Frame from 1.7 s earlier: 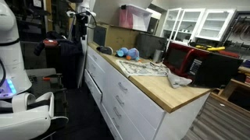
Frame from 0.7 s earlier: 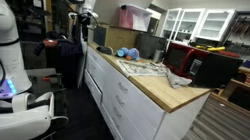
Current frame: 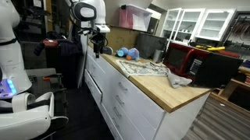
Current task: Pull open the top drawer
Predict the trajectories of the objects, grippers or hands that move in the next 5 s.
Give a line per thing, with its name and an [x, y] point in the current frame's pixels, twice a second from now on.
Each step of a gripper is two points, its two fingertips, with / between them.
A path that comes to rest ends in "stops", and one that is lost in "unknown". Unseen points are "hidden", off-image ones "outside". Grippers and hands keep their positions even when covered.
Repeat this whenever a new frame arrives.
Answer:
gripper: [98, 58]/[102, 54] [105, 69]/[112, 64] [112, 75]/[118, 70] [112, 75]/[118, 70] [116, 80]/[124, 74] [107, 86]/[116, 81] [109, 87]/[119, 82] [116, 86]/[125, 80] [115, 88]/[123, 82] stops

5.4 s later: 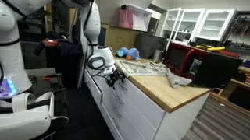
gripper: [115, 89]/[123, 83] [109, 88]/[116, 82] [110, 85]/[117, 79] [113, 84]/[119, 79] [117, 90]/[120, 87] [115, 93]/[122, 87] [117, 91]/[122, 87] [121, 85]/[123, 83] [120, 86]/[124, 83] [121, 89]/[122, 89] [119, 94]/[122, 91]

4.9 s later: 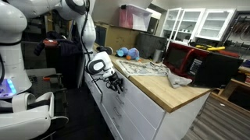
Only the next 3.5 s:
gripper: [120, 93]/[123, 91] [115, 93]/[122, 88] [115, 87]/[123, 81] [115, 90]/[123, 84] [116, 94]/[124, 88] [116, 93]/[124, 87] [116, 88]/[122, 82] [115, 91]/[121, 85]

